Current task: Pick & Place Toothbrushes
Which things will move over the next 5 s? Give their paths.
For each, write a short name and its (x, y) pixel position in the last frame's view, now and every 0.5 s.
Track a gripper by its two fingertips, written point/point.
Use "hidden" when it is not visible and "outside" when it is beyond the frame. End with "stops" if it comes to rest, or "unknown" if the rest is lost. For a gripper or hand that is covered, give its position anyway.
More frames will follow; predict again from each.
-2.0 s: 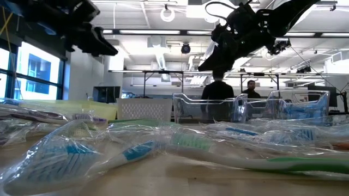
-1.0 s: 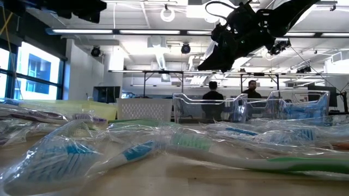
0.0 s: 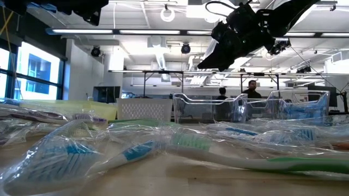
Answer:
robot's left gripper: (107, 1)/outside (109, 5)/outside (110, 5)/outside (98, 30)/(95, 21) (97, 39)/(94, 30) (108, 46)/(106, 43) (111, 46)/(108, 46) (111, 46)/(108, 46) (103, 44)/(98, 40) (61, 74)/(63, 66) (76, 79)/(78, 71)
robot's right gripper: (198, 67)/(198, 67) (198, 67)/(198, 67) (198, 67)/(198, 67) (198, 67)/(198, 67) (198, 67)/(198, 67) (198, 68)/(198, 68) (193, 61)/(193, 61) (190, 59)/(190, 59) (189, 55)/(189, 55) (190, 59)/(190, 59) (195, 68)/(195, 68)

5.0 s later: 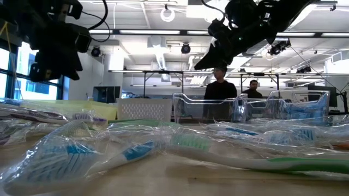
robot's left gripper: (76, 79)/(78, 71) (80, 67)/(83, 61) (72, 65)/(72, 65) (61, 68)/(61, 68) (48, 71)/(50, 69) (22, 80)/(33, 79) (2, 102)/(17, 102) (18, 103)/(33, 103) (27, 111)/(41, 112) (18, 112)/(34, 113) (15, 117)/(31, 119)

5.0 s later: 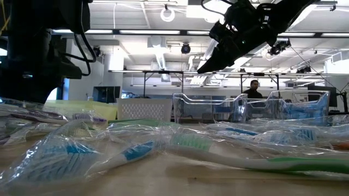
wrapped purple and white toothbrush: (26, 114) (26, 114) (25, 114) (25, 114) (26, 109) (42, 86) (85, 54) (131, 22) (158, 14) (175, 6) (180, 3)
robot's left gripper: (15, 117)/(31, 119) (14, 117)/(30, 119) (15, 124)/(32, 126) (21, 125)/(26, 126) (43, 116)/(46, 116) (91, 81)/(93, 81) (129, 38)/(131, 38) (147, 10)/(148, 10) outside outside outside
robot's right gripper: (198, 72)/(198, 72) (198, 72)/(198, 72) (198, 72)/(198, 72) (198, 72)/(198, 72) (198, 72)/(198, 72) (198, 72)/(198, 72) (198, 73)/(198, 73) (198, 73)/(198, 73) (200, 58)/(200, 58) (206, 21)/(206, 21) outside

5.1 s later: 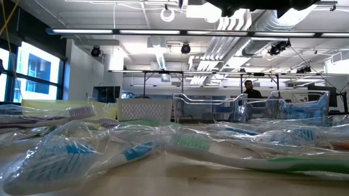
wrapped purple and white toothbrush: (181, 2) (184, 4) (188, 6) (191, 8) (190, 8) (190, 8) (190, 8) (190, 9) (191, 12) (194, 17) (198, 30)
robot's right gripper: outside outside outside outside outside outside outside outside outside (191, 14)/(191, 14) (196, 31)/(196, 32)

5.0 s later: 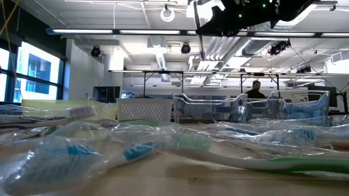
wrapped purple and white toothbrush: (198, 30) (201, 56) (204, 82) (208, 99) (212, 102) (203, 121) stops
robot's right gripper: (196, 31)/(196, 32) (190, 50)/(190, 50) (198, 89)/(198, 88) (206, 102)/(206, 102) (207, 103)/(208, 103) (204, 97)/(205, 96) (202, 58)/(202, 58) (217, 45)/(217, 45) (222, 45)/(222, 45) stops

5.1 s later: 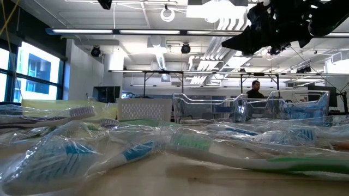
robot's left gripper: outside outside (54, 45)/(60, 35) outside outside outside outside outside outside outside outside
robot's right gripper: (222, 45)/(222, 45) (223, 49)/(223, 49) (224, 54)/(224, 54) (224, 55)/(224, 55) stops

